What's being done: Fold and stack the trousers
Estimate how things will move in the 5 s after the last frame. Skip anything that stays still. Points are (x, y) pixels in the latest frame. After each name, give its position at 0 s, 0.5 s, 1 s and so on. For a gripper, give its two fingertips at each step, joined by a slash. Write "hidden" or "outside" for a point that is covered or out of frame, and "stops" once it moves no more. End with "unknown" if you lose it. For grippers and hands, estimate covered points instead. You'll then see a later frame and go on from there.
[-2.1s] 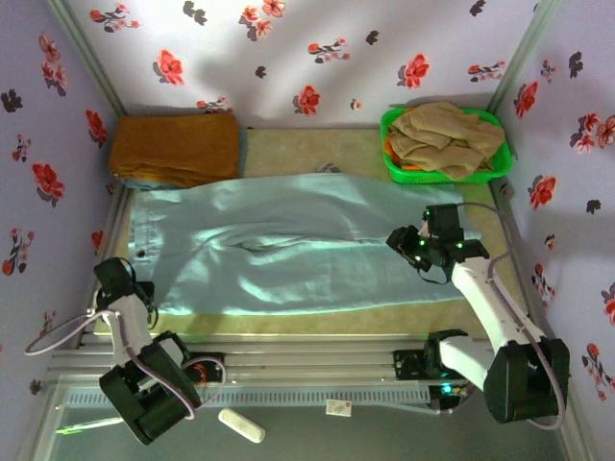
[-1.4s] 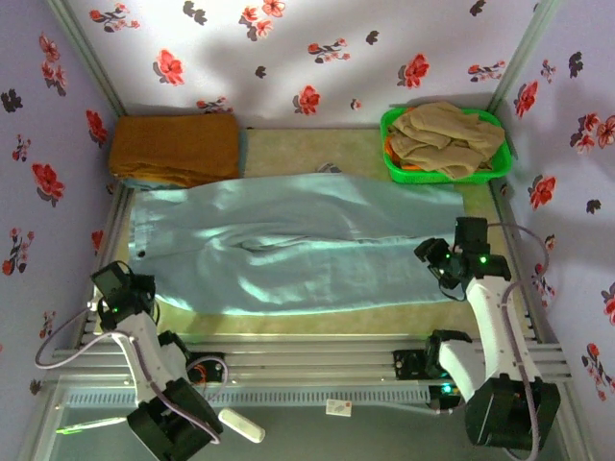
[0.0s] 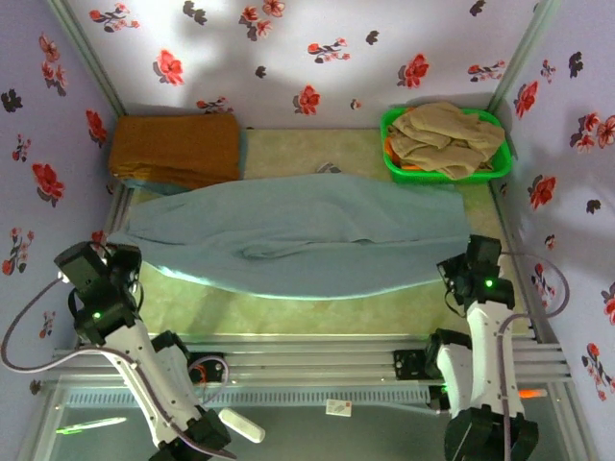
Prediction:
light blue trousers: (296, 235) (294, 222) (292, 212) (292, 212) (293, 212) (293, 212) (293, 213) (293, 215) (296, 218) (300, 224) (307, 230)
robot's left gripper: (130, 250)/(130, 250) (124, 195)/(124, 194) (140, 174)/(140, 173) (147, 190)/(156, 162) (159, 268)/(171, 236) (165, 272)/(169, 256) (154, 253)/(155, 253) (161, 268)/(165, 248) (176, 267)/(176, 267) (173, 261)/(177, 236) (179, 248)/(179, 247)
robot's right gripper: (449, 274)/(450, 274) (453, 214)/(453, 214) (428, 168)/(428, 168) (421, 166)/(436, 180) (376, 220)/(392, 245) (363, 227)/(368, 248) (361, 234)/(361, 234) (364, 231)/(364, 232) (366, 237)/(366, 237) (373, 242)/(373, 242) (377, 248)/(377, 249)

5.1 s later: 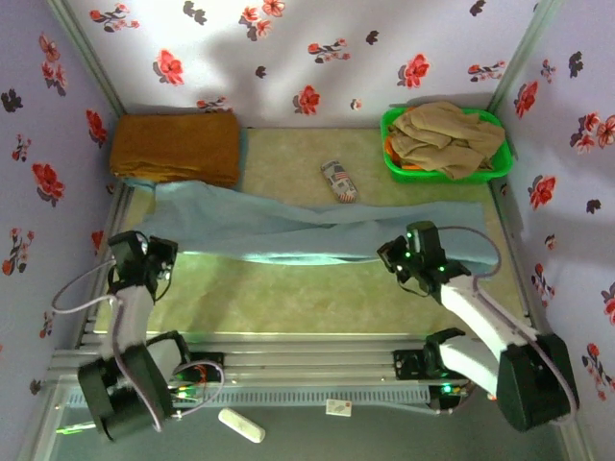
light blue trousers: (308, 231) (313, 256) (315, 266) (315, 266) (311, 264) (306, 263) (304, 264) (305, 264) (307, 259) stops
robot's left gripper: (173, 246)/(174, 245) (174, 297)/(180, 272) (172, 254)/(179, 226) (181, 235)/(187, 210) (175, 241)/(181, 217) (158, 255)/(163, 230) (182, 269)/(192, 244) (188, 278)/(198, 254) (192, 272)/(201, 250) (184, 276)/(194, 253) (185, 282)/(196, 259)
robot's right gripper: (381, 252)/(381, 253) (388, 291)/(398, 305) (388, 253)/(403, 268) (376, 223)/(388, 240) (367, 200)/(377, 215) (385, 205)/(399, 225) (455, 257)/(464, 284) (461, 265)/(464, 273) (479, 242)/(480, 246) (478, 251)/(486, 271) (464, 256)/(469, 267)

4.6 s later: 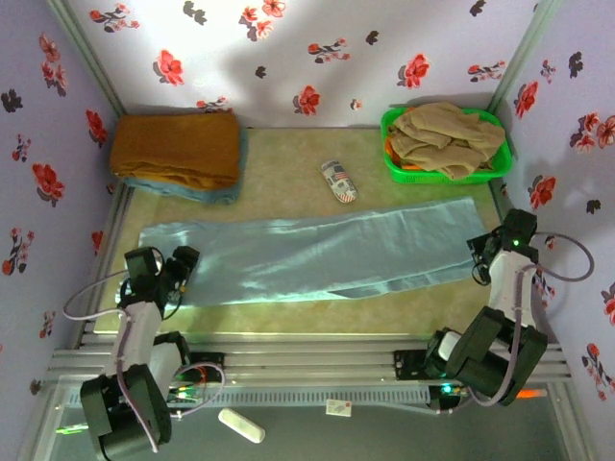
light blue trousers: (307, 257) (307, 257) (308, 258) (310, 260) (311, 260) (306, 255) (294, 249) (287, 247) stops
robot's left gripper: (184, 278)/(194, 255) (185, 283)/(196, 259) (182, 280)/(192, 257) (174, 278)/(183, 254) (179, 285)/(189, 260) (185, 280)/(190, 254) (167, 255)/(169, 230) (257, 248)/(276, 248) (307, 273)/(320, 284) (304, 276)/(304, 276) (294, 268)/(308, 282)
robot's right gripper: (476, 248)/(483, 267) (464, 257)/(468, 266) (472, 252)/(472, 252) (478, 264)/(478, 265) (469, 250)/(478, 272) (421, 242)/(432, 258) (433, 233)/(447, 252) (429, 236)/(442, 254) (427, 239)/(440, 256) stops

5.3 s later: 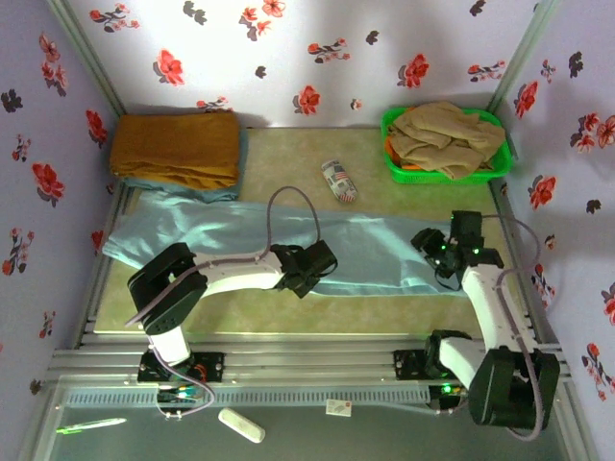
light blue trousers: (286, 247) (286, 247) (286, 247) (286, 249) (285, 251) (284, 253) (284, 253) (284, 253) (284, 253) (269, 250) (241, 247)
robot's left gripper: (299, 273)/(300, 273) (298, 265)/(301, 268) (300, 277)/(300, 277) (298, 275)/(299, 275) (293, 292)/(294, 292) (291, 291)/(292, 291) (275, 285)/(298, 305) (263, 260)/(294, 276) (250, 252)/(282, 265) (192, 252)/(227, 241) (174, 278)/(201, 256)
robot's right gripper: (417, 243)/(431, 259) (395, 258)/(410, 270) (405, 253)/(423, 266) (426, 253)/(443, 270) (423, 250)/(435, 264) (444, 268)/(454, 287) (462, 246)/(477, 270) (454, 273)/(470, 295) (460, 275)/(461, 276) (403, 233)/(404, 234) (282, 225)/(284, 225)

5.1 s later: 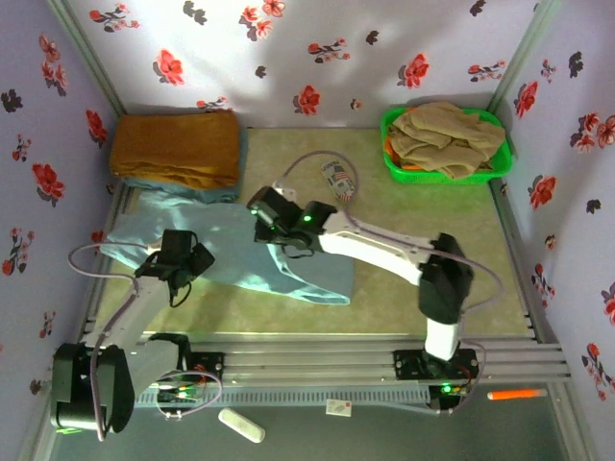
light blue trousers: (235, 247) (232, 247) (231, 247) (231, 247) (231, 247) (247, 247) (324, 250) (329, 247) (301, 252) (292, 254) (290, 255)
robot's left gripper: (174, 279)/(201, 257) (172, 278)/(197, 254) (207, 246)/(223, 236) (258, 243)/(259, 243) (238, 275)/(239, 275) (221, 267)/(234, 262) (203, 247)/(220, 237) (215, 270)/(215, 270) (223, 265)/(223, 265) (225, 261)/(225, 261) (193, 255)/(197, 251)
robot's right gripper: (268, 227)/(270, 228) (227, 244)/(251, 246) (346, 226)/(367, 234) (339, 257)/(357, 264) (332, 262)/(346, 268) (343, 263)/(343, 263) (436, 242)/(437, 243) (370, 209)/(371, 209) (275, 231)/(276, 231) (234, 251)/(248, 253) (278, 216)/(284, 218)

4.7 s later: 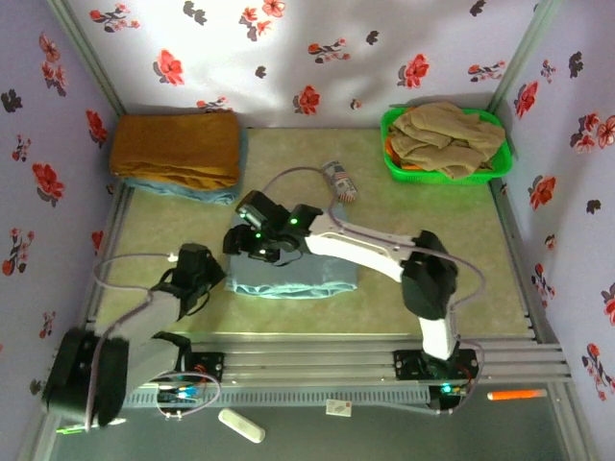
folded brown trousers: (176, 150) (176, 150) (176, 150) (176, 150) (176, 150) (176, 150) (176, 150) (178, 151) (184, 152) (194, 156) (214, 167)
folded blue denim trousers: (184, 168) (184, 168) (184, 168) (184, 168) (184, 168) (184, 168) (184, 168) (187, 169) (194, 170) (205, 173) (227, 181)
robot's left gripper: (215, 268)/(216, 268) (217, 235)/(220, 233) (231, 268)/(231, 267) (222, 248)/(233, 242) (248, 280)/(256, 277) (214, 250)/(237, 239) (196, 223)/(219, 209) (209, 202)/(228, 196) (226, 193)/(226, 193) (265, 203)/(265, 203) (264, 203)/(296, 203)
robot's right gripper: (229, 249)/(252, 254) (314, 233)/(314, 233) (317, 274)/(318, 274) (328, 240)/(328, 240) (344, 282)/(344, 282) (338, 227)/(338, 228) (337, 226)/(337, 226) (344, 221)/(354, 224) (348, 221)/(359, 225) (351, 224)/(360, 227) (352, 239)/(372, 245)

